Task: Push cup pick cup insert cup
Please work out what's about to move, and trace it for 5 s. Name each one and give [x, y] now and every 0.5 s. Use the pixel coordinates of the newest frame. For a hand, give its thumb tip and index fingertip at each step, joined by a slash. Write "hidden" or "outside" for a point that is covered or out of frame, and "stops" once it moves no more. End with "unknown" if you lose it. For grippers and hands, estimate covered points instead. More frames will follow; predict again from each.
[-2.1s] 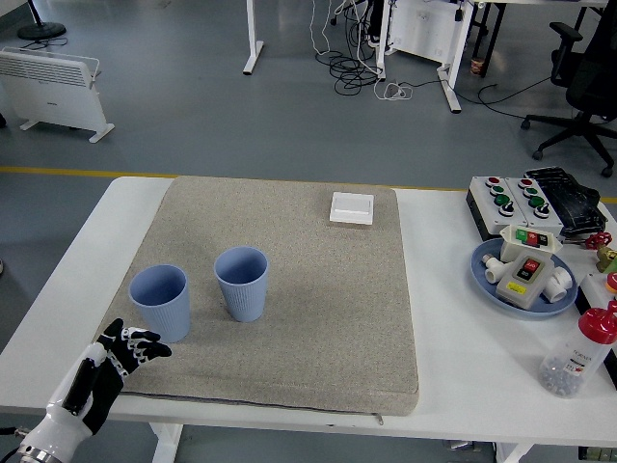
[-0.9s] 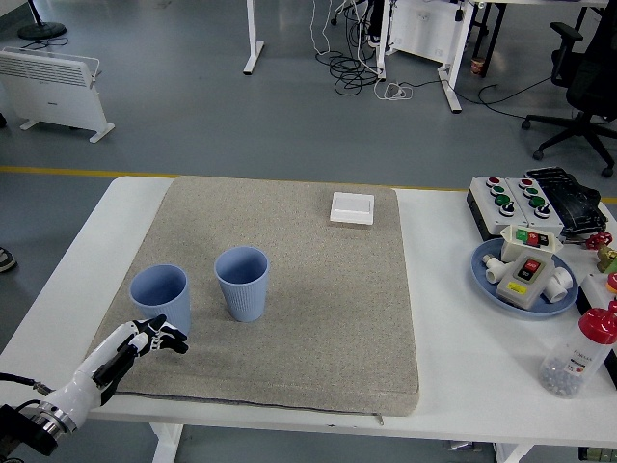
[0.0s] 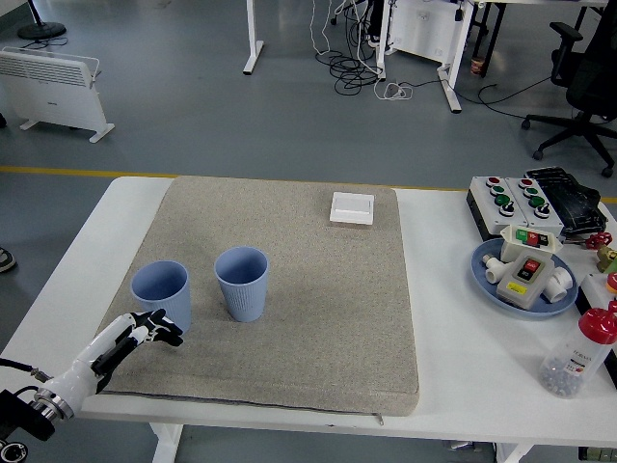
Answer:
blue ribbed cup: [163, 298] [165, 291] [170, 284] [177, 274] [182, 264] [188, 256] [190, 249] stops
black and white robot hand: [163, 312]/[180, 332] [166, 305]/[182, 325] [172, 296]/[187, 317] [179, 283]/[193, 303] [185, 271]/[200, 292] [193, 259]/[208, 280] [196, 249]/[211, 270] [187, 238]/[203, 257] [174, 197]/[192, 216] [206, 226]/[241, 201] [296, 287]/[305, 209]

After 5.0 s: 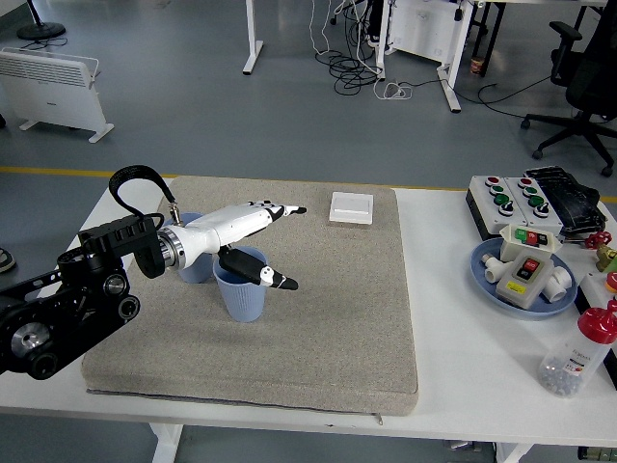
blue ribbed cup: [242, 283] [242, 283] [242, 283] [240, 263] [225, 211] [201, 181] [182, 193] [178, 206] [185, 218] [188, 238] [188, 238]
black and white robot hand: [296, 287]/[305, 209] [269, 303]/[287, 237] [249, 301]/[275, 249] [249, 277]/[272, 235] [235, 226]/[254, 181] [212, 195]/[226, 150] [195, 206]/[206, 163] [191, 218]/[202, 177] [199, 225]/[205, 181] [213, 220]/[201, 158] [164, 106]/[149, 82]

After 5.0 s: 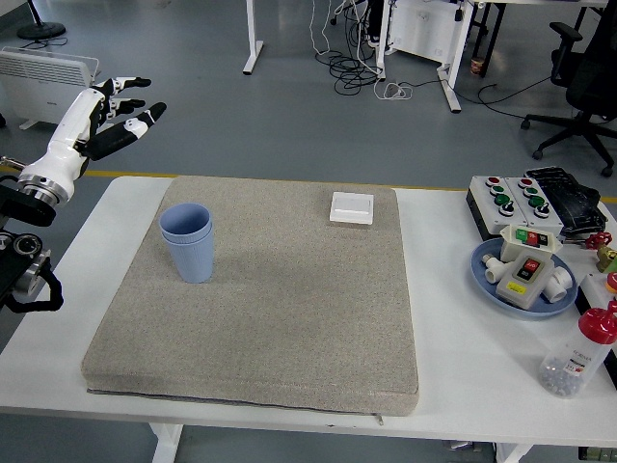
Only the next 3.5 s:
black and white robot hand: [164, 106]/[149, 82] [39, 189]/[63, 187] [4, 251]/[36, 242] [11, 265]/[47, 258] [12, 268]/[50, 261] [15, 271]/[51, 261] [17, 275]/[53, 262] [20, 274]/[56, 260]

